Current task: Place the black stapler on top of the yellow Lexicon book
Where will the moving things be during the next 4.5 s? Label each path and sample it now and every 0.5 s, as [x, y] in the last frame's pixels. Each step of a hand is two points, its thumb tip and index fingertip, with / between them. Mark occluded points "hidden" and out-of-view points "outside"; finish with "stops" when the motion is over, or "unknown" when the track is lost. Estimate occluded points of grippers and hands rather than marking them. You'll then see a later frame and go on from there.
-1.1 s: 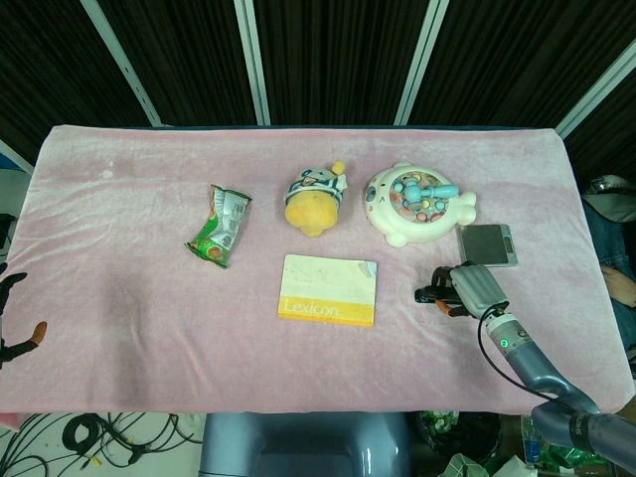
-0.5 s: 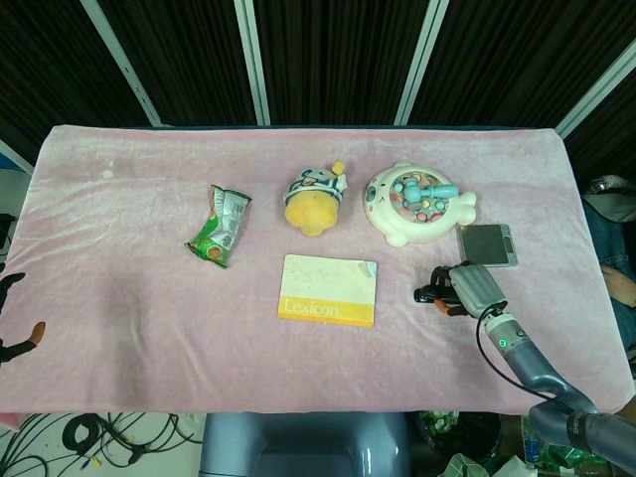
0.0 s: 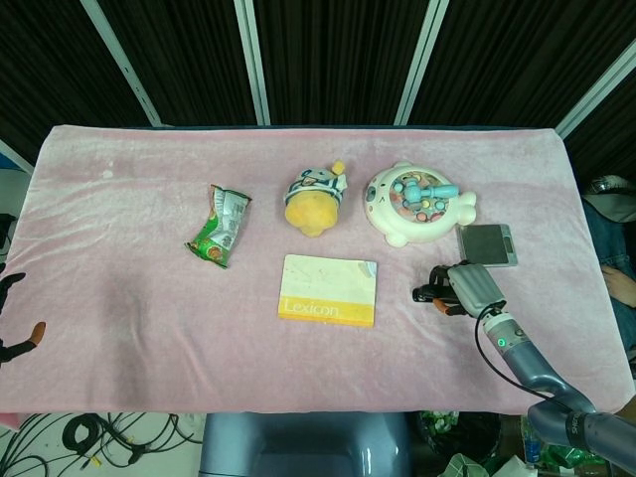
black stapler: [441, 292] [433, 290] [403, 284] [361, 281] [327, 282] [332, 280] stops
right robot hand: [434, 300]/[432, 283] [426, 296]/[424, 280] [396, 290]/[394, 273] [353, 287]/[351, 270] [318, 289]/[315, 272] [322, 287]/[320, 270] [323, 289]/[320, 272] [324, 291]/[318, 269] [341, 290]/[331, 248] [435, 295]/[430, 243]

